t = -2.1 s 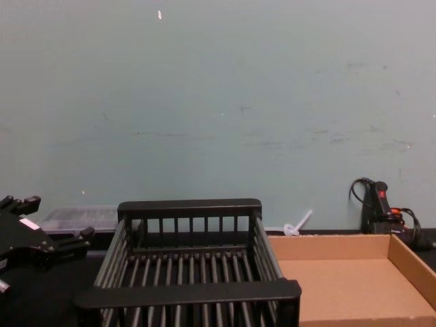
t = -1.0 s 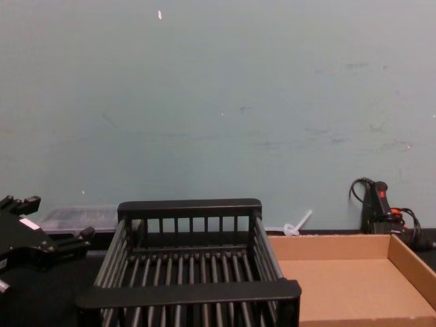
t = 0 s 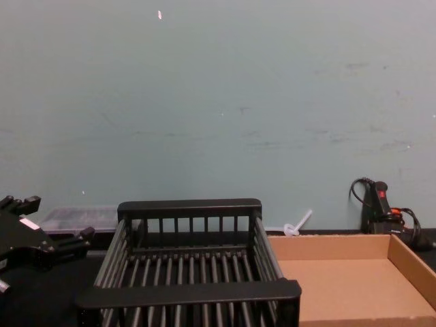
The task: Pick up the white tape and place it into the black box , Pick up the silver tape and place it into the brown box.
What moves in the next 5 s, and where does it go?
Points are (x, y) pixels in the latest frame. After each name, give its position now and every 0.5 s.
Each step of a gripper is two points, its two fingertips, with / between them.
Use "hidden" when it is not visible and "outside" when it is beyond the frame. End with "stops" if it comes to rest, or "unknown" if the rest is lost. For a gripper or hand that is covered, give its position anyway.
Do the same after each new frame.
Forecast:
white tape roll: hidden hidden (399, 297) (340, 260) (289, 245) (253, 240) (230, 261) (229, 299) stops
right gripper: outside outside (394, 257)/(403, 250) (352, 239)/(360, 233) (301, 224)/(308, 219) (265, 219)/(271, 214) (241, 218)/(253, 210) (234, 223)/(261, 205) (238, 226)/(277, 199) (271, 246)/(317, 218) (320, 293)/(379, 273)

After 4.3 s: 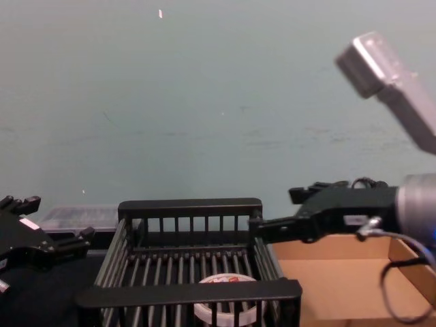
right gripper: (251, 227)/(292, 196) (300, 274)/(354, 251) (349, 322)/(416, 307) outside outside outside outside outside outside outside outside

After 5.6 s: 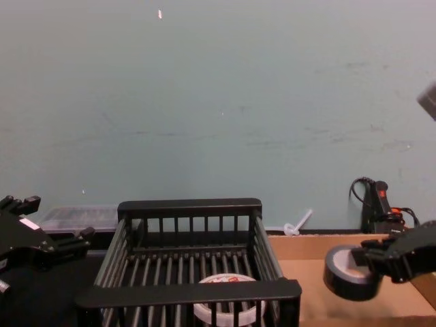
silver tape roll: (353, 272) (355, 262) (367, 283) (379, 304) stops
right gripper: (354, 256)/(364, 248) (356, 249)/(367, 241) (351, 252)/(370, 240) (343, 256)/(375, 235) (343, 252)/(384, 223) (361, 244)/(400, 216) (387, 256)/(418, 227) (414, 267)/(435, 237) stops

